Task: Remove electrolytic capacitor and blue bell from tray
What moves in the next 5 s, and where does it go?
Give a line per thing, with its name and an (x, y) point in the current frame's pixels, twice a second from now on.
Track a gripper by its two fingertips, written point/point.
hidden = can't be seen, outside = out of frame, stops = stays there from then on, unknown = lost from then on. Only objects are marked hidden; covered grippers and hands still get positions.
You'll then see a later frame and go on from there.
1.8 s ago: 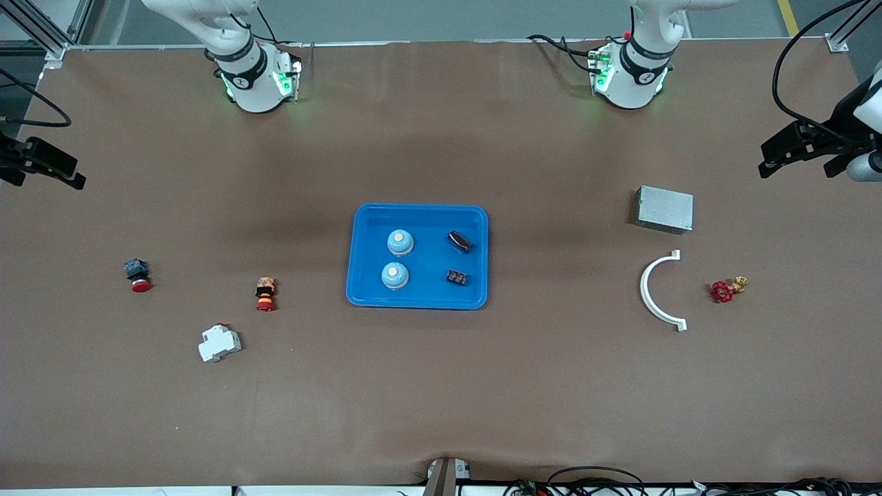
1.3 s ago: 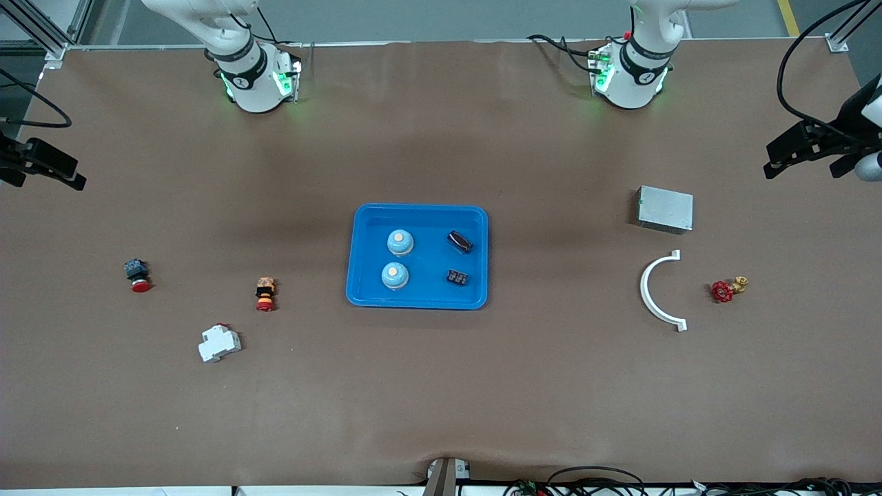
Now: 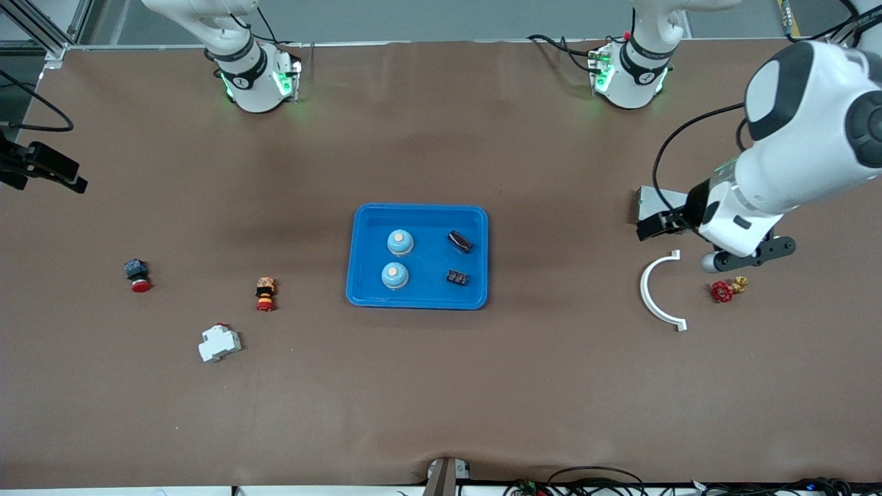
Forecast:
robot's left gripper: (642, 235)/(687, 225) (583, 257)/(623, 240) (540, 269)/(575, 246) (505, 276)/(535, 250) (488, 285)/(514, 257) (467, 291)/(490, 262) (453, 277)/(475, 248) (451, 262)/(471, 237) (454, 252)/(463, 241) (477, 266)/(485, 256) (568, 276)/(573, 263)
robot's right gripper: (29, 186)/(84, 189) (73, 200)/(120, 203) (157, 206)/(196, 216) (241, 213)/(275, 230) (316, 213)/(348, 230) (354, 214)/(385, 231) (370, 227)/(398, 244) (385, 233)/(413, 251) (385, 233)/(413, 250) (387, 234)/(412, 250) (392, 236)/(411, 247)

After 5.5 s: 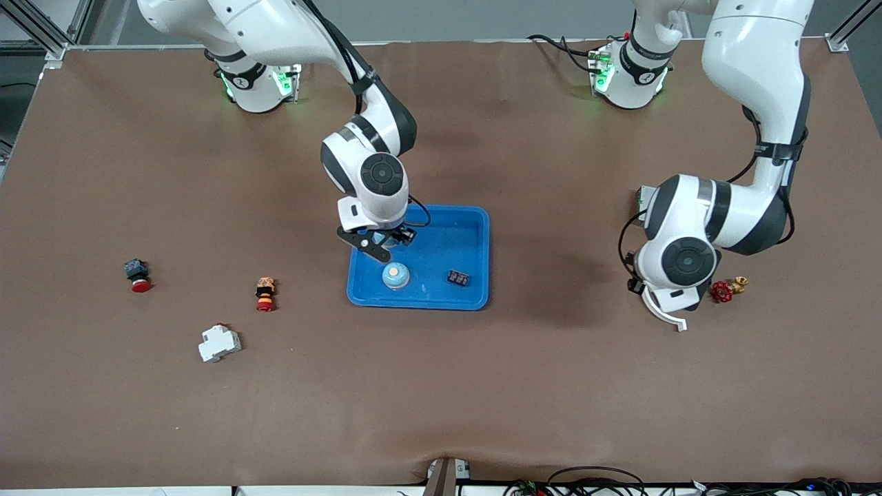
blue bell: (393, 238) (329, 239) (244, 239) (207, 240) (197, 246) (213, 258) (221, 268) (226, 274) stops
robot's left gripper: (638, 269)/(644, 257) (665, 275)/(672, 264) (686, 291)/(693, 282) (682, 301)/(696, 282) (646, 299)/(666, 270) (588, 295)/(604, 260) (512, 285)/(531, 254) (472, 292)/(484, 267) (454, 288)/(464, 265) (458, 288)/(463, 277) (506, 304)/(511, 290)
robot's right gripper: (375, 226)/(396, 238) (315, 227)/(341, 236) (226, 234)/(256, 236) (192, 238)/(220, 236) (183, 246)/(209, 243) (200, 258)/(225, 257) (208, 268)/(232, 267) (212, 274)/(235, 273) (215, 275)/(238, 275) stops

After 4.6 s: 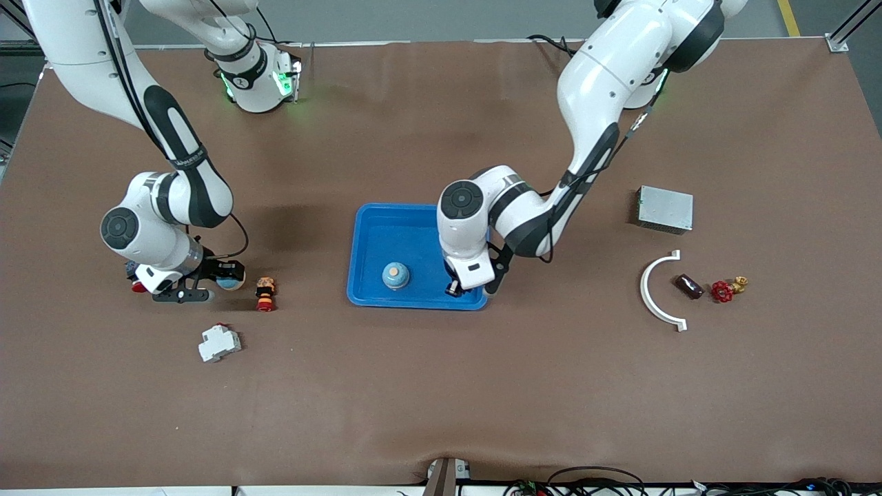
robot's left gripper: (462, 292)/(467, 280) (522, 303)/(527, 290) (582, 279)/(589, 267) (618, 281)/(625, 270) (620, 286)/(629, 271) (639, 298)/(656, 265) (657, 290)/(676, 254) (695, 285)/(719, 246) (757, 272)/(791, 234) (790, 236)/(836, 203) (793, 199)/(846, 179)
robot's right gripper: (217, 278)/(240, 277) (211, 278)/(244, 277) (207, 283)/(241, 282) (196, 281)/(232, 283) (264, 263)/(299, 276) (335, 236)/(367, 255) (377, 222)/(408, 241) (385, 235)/(414, 253) (382, 249)/(411, 268) (373, 260)/(402, 279) (377, 263)/(406, 282)

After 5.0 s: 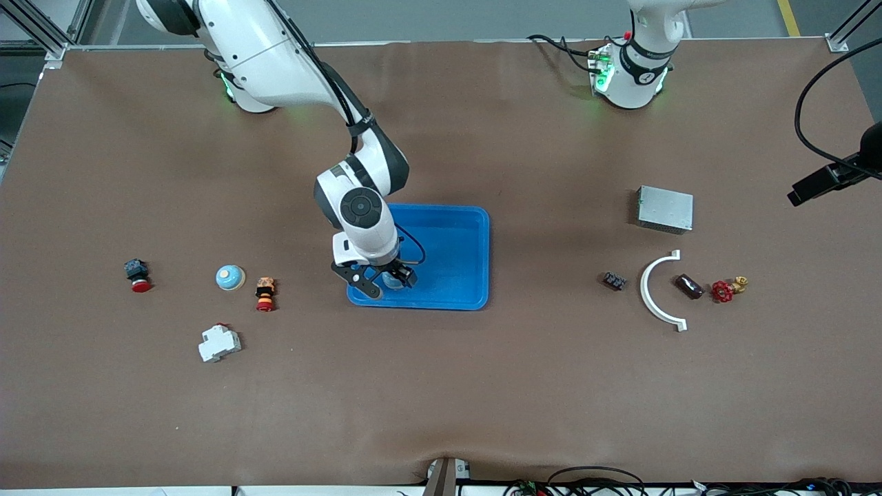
blue bell: (395, 276) (395, 276) (395, 276) (395, 276) (395, 274) (388, 268) (337, 280) (237, 298) (175, 299) (162, 306) (167, 312)
robot's left gripper: (794, 201)/(847, 181) (790, 178)/(849, 165) (786, 175)/(844, 162) (787, 174)/(845, 161) (784, 173)/(843, 160) (779, 173)/(839, 161) (782, 169)/(841, 157) (780, 171)/(840, 159) (777, 177)/(836, 165) (776, 183)/(834, 171) (775, 186)/(833, 175)
robot's right gripper: (377, 263)/(405, 282) (379, 263)/(408, 282) (381, 263)/(409, 281) (388, 269)/(407, 281) (388, 269)/(408, 281) (381, 250)/(402, 264) (321, 274)/(346, 283) (214, 295)/(243, 297) (153, 299)/(182, 296) (140, 306)/(168, 302) (152, 313)/(178, 310)

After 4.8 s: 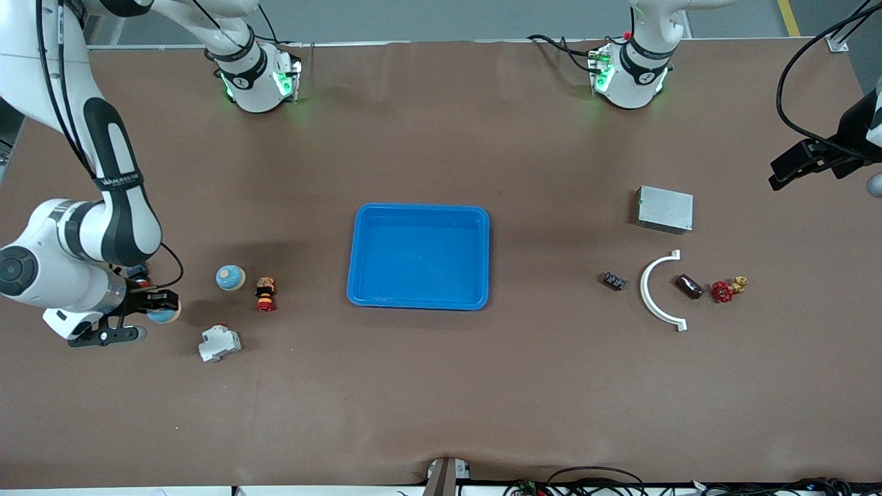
robot's right gripper: (148, 310)/(174, 307) (157, 317)/(182, 314) (153, 321)/(178, 317) (154, 323)/(178, 319) (155, 324)/(179, 320) (148, 324)/(184, 318) (148, 324)/(185, 318) (152, 320)/(188, 317) (142, 308)/(179, 309) (123, 284)/(163, 285) (103, 246)/(148, 247)

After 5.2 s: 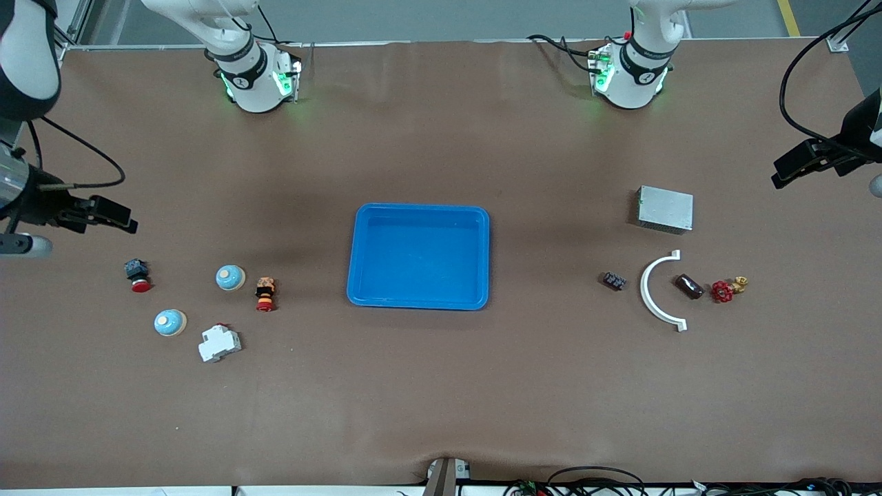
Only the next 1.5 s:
robot's left gripper: (777, 184)/(835, 172) (777, 184)/(835, 172) (766, 182)/(822, 175) (757, 178)/(815, 174)
robot's right gripper: (88, 229)/(135, 228) (67, 198)/(117, 197) (47, 182)/(103, 180) (23, 175)/(83, 176)

